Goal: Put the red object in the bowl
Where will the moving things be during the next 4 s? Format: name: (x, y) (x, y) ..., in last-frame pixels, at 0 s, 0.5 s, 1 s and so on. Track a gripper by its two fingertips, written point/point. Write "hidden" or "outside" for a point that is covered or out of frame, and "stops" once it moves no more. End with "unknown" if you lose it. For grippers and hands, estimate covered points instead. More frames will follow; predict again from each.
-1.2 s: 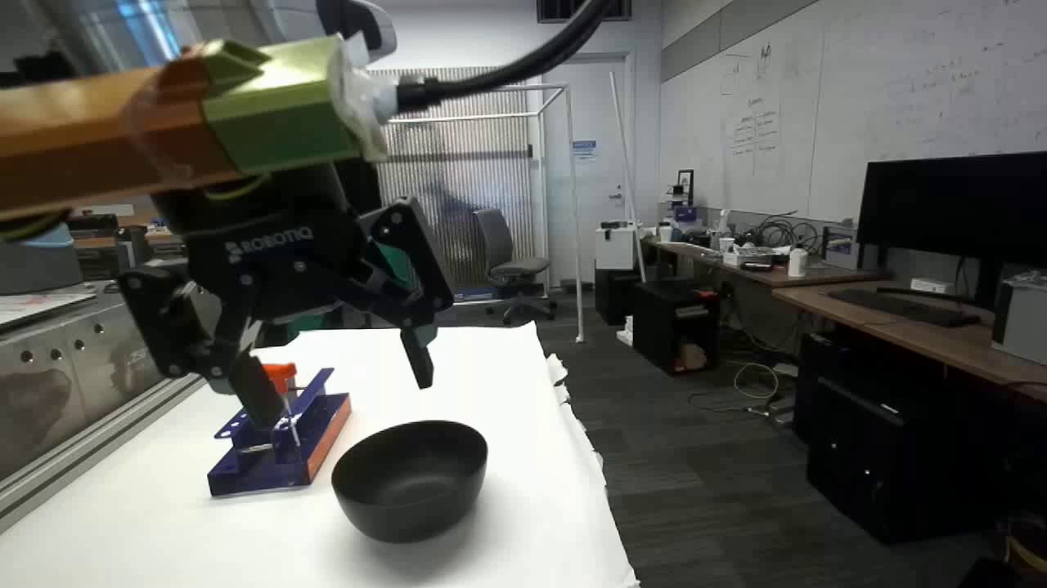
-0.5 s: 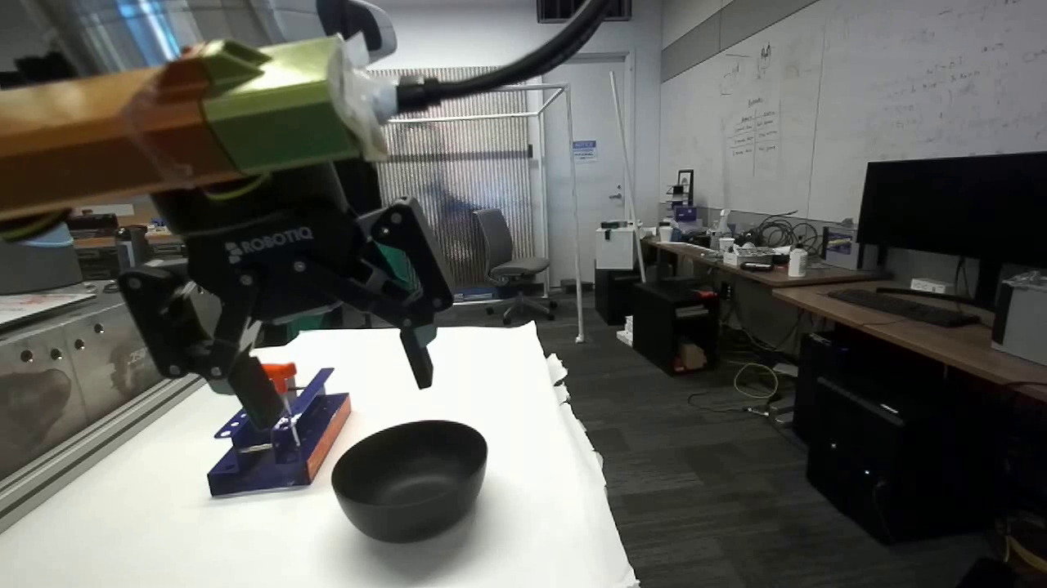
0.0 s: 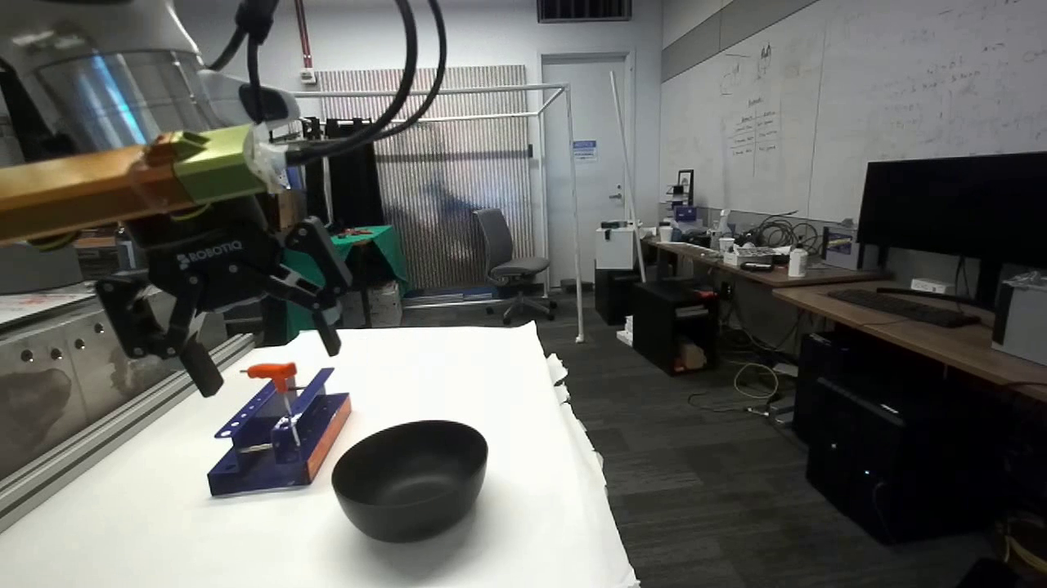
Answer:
red T-handle hex key: (280, 395) (280, 395) (282, 395) (287, 395) (288, 376) (322, 321) (348, 354) (371, 412) (384, 446)
gripper: (331, 351)/(220, 388) (314, 339)/(231, 363) (321, 349)/(250, 370) (313, 374)/(275, 386) (295, 363)/(278, 368) (311, 281)/(293, 288) (385, 357)/(369, 366) (386, 420)/(359, 435) (383, 384)/(321, 400)

